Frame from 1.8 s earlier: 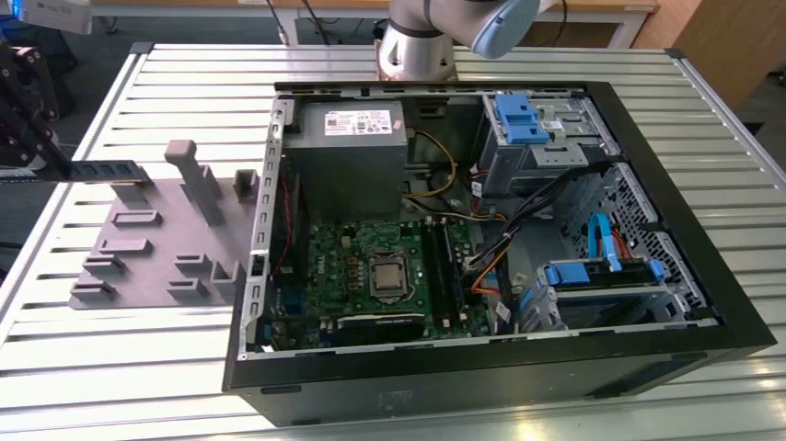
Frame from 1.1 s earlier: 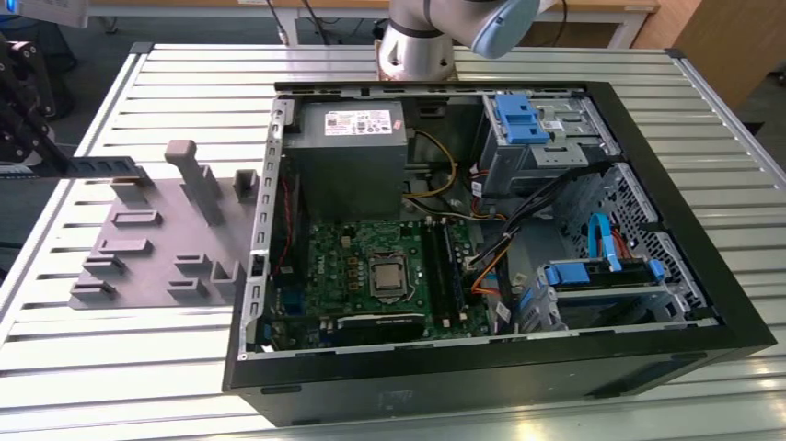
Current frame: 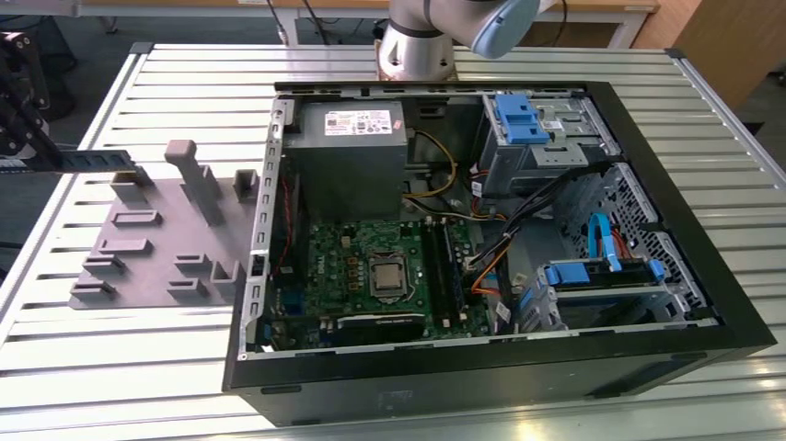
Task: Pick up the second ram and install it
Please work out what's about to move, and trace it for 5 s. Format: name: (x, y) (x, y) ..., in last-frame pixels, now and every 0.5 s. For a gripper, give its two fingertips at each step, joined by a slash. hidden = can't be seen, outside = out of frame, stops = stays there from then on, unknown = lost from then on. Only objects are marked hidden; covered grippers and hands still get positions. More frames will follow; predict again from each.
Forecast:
blue RAM stick: (53, 162) (56, 162) (61, 162) (70, 161) (79, 160) (83, 160) (87, 160) (91, 160) (95, 160) (100, 160) (106, 160)
gripper: (57, 169)/(56, 173) (57, 169)/(55, 173) (61, 169)/(59, 173) (67, 169)/(65, 173) (72, 169)/(70, 172) (84, 169)/(83, 172) (89, 169)/(87, 172) (93, 169)/(92, 172) (98, 168)/(96, 172) (102, 168)/(101, 172) (108, 168)/(107, 172)

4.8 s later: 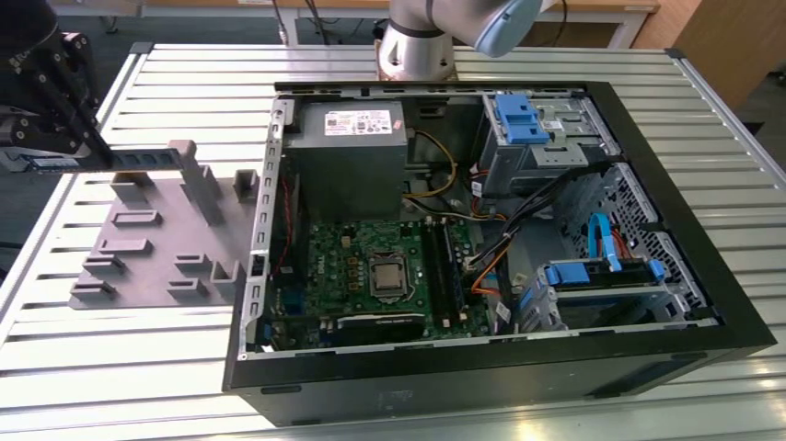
blue RAM stick: (103, 160) (111, 160) (118, 160) (124, 160) (130, 160) (136, 159) (143, 159) (149, 159) (155, 159) (161, 159) (167, 159)
gripper: (106, 168)/(104, 172) (112, 168)/(110, 172) (118, 168)/(117, 171) (124, 168)/(123, 171) (131, 168)/(129, 171) (137, 168)/(136, 171) (143, 168)/(142, 171) (149, 167)/(148, 171) (155, 167)/(154, 171) (161, 167)/(160, 171) (167, 167)/(166, 170)

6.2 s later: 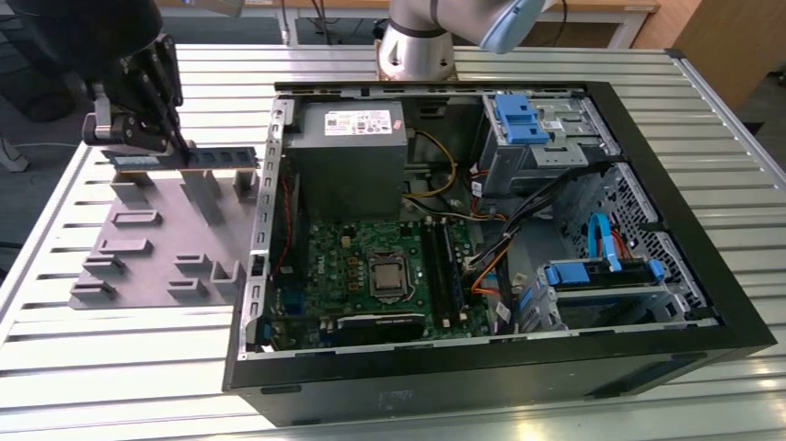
blue RAM stick: (182, 159) (188, 159) (195, 159) (201, 158) (208, 158) (216, 158) (224, 158) (231, 158) (238, 158) (245, 158) (251, 157)
gripper: (181, 167)/(180, 170) (188, 167)/(187, 170) (194, 166)/(193, 170) (201, 166)/(200, 170) (209, 166)/(208, 170) (216, 166)/(215, 169) (223, 166)/(222, 169) (230, 166)/(229, 169) (236, 166)/(235, 169) (242, 166)/(242, 169) (249, 165)/(248, 169)

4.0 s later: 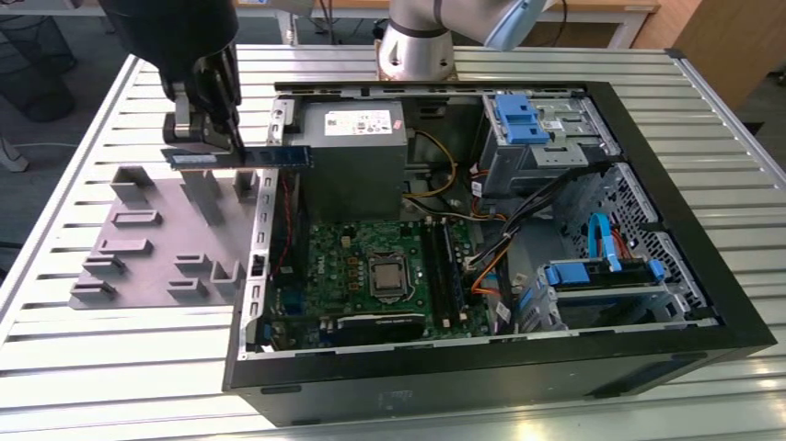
blue RAM stick: (238, 158) (245, 158) (251, 157) (258, 157) (264, 157) (272, 157) (279, 157) (286, 157) (291, 157) (298, 156) (305, 156)
gripper: (236, 166)/(235, 169) (242, 166)/(242, 169) (249, 165)/(248, 169) (255, 165)/(255, 169) (261, 165)/(261, 168) (268, 165)/(267, 168) (275, 165)/(274, 168) (281, 165)/(281, 168) (288, 165)/(287, 168) (294, 164)/(294, 168) (300, 164)/(300, 168)

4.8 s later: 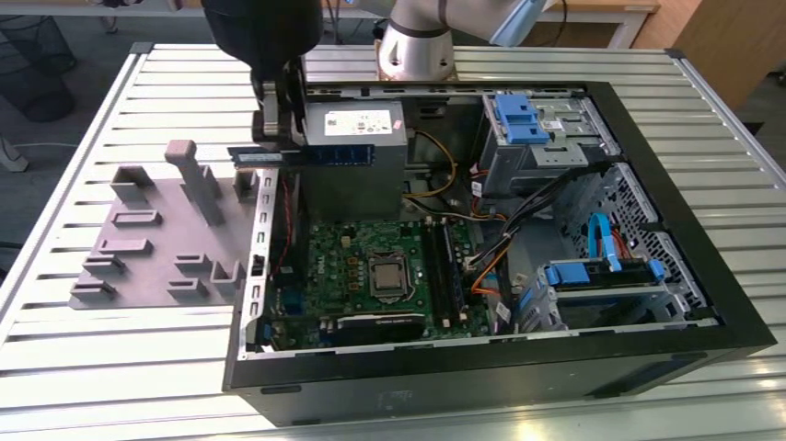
blue RAM stick: (302, 156) (308, 156) (314, 156) (321, 156) (327, 156) (333, 156) (339, 156) (346, 156) (352, 155) (359, 155) (365, 154)
gripper: (298, 164)/(297, 168) (304, 164)/(304, 168) (310, 164)/(310, 167) (316, 164)/(316, 167) (322, 164)/(322, 167) (328, 164)/(328, 167) (334, 164)/(334, 167) (340, 164)/(340, 167) (346, 163)/(346, 167) (352, 163)/(352, 166) (359, 163)/(359, 166)

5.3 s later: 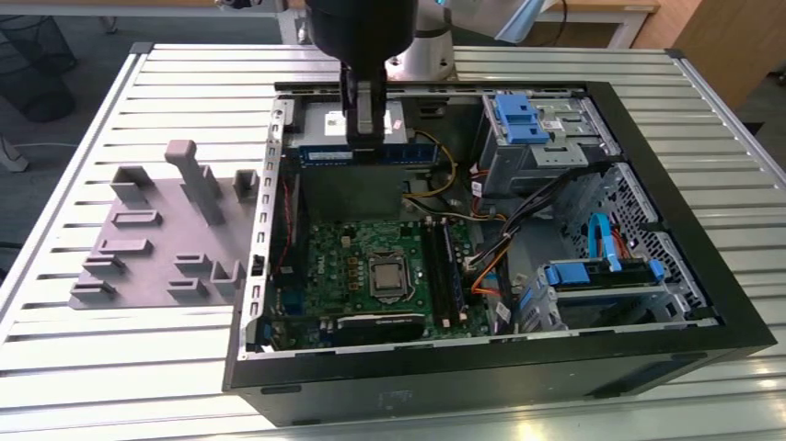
blue RAM stick: (370, 154) (374, 154) (379, 154) (386, 154) (394, 154) (402, 154) (411, 154) (423, 154) (434, 154) (443, 153) (449, 153)
gripper: (362, 163)/(362, 166) (368, 163)/(368, 166) (373, 163)/(373, 166) (378, 163)/(378, 166) (385, 163)/(386, 166) (394, 162)/(394, 166) (402, 162)/(402, 165) (412, 162)/(412, 165) (423, 162)/(424, 165) (433, 162)/(433, 165) (442, 161)/(443, 165)

